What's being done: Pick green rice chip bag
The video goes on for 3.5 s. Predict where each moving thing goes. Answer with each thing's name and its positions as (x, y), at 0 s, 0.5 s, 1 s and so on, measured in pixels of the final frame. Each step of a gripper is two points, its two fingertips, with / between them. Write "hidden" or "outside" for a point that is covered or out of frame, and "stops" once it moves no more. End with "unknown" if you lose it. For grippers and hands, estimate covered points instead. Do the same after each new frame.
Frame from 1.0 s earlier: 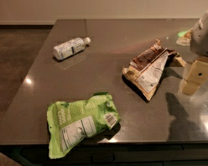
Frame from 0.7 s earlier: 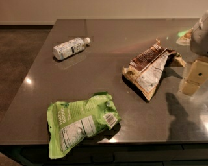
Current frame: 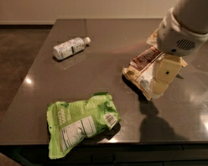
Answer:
green rice chip bag: (81, 123) (81, 123) (81, 123) (81, 123) (81, 123) (80, 121) (79, 116) (81, 95)
robot gripper: (155, 97)/(148, 42) (137, 112)/(129, 56) (119, 128)/(111, 69) (112, 136)/(106, 78) (106, 136)/(103, 93) (103, 124)/(102, 112) (101, 117)/(101, 108) (103, 99)/(103, 91)

